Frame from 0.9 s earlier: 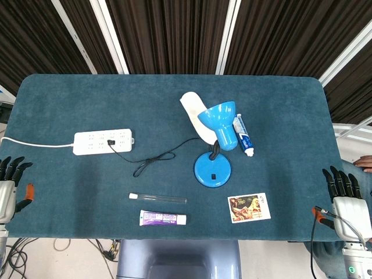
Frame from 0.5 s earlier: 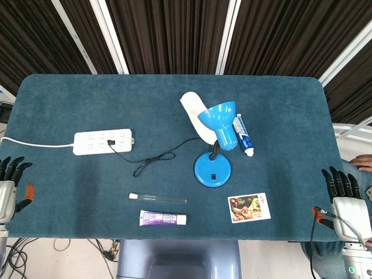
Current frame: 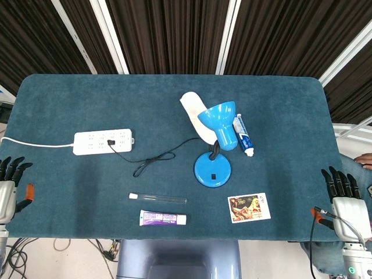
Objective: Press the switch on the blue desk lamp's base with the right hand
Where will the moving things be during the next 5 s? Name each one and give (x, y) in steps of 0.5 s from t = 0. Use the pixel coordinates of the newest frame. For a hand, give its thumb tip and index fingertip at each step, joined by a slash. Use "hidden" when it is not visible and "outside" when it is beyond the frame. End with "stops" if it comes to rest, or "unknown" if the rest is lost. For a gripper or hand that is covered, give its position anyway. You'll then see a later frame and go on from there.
right robot hand: (312, 210)/(322, 170) (286, 215)/(287, 175) (252, 209)/(248, 174) (230, 208)/(220, 174) (226, 208)/(213, 175) (226, 209)/(213, 176) (223, 210)/(213, 177) (223, 210)/(213, 177) (226, 205)/(216, 170) (259, 201)/(256, 162) (295, 205)/(299, 166)

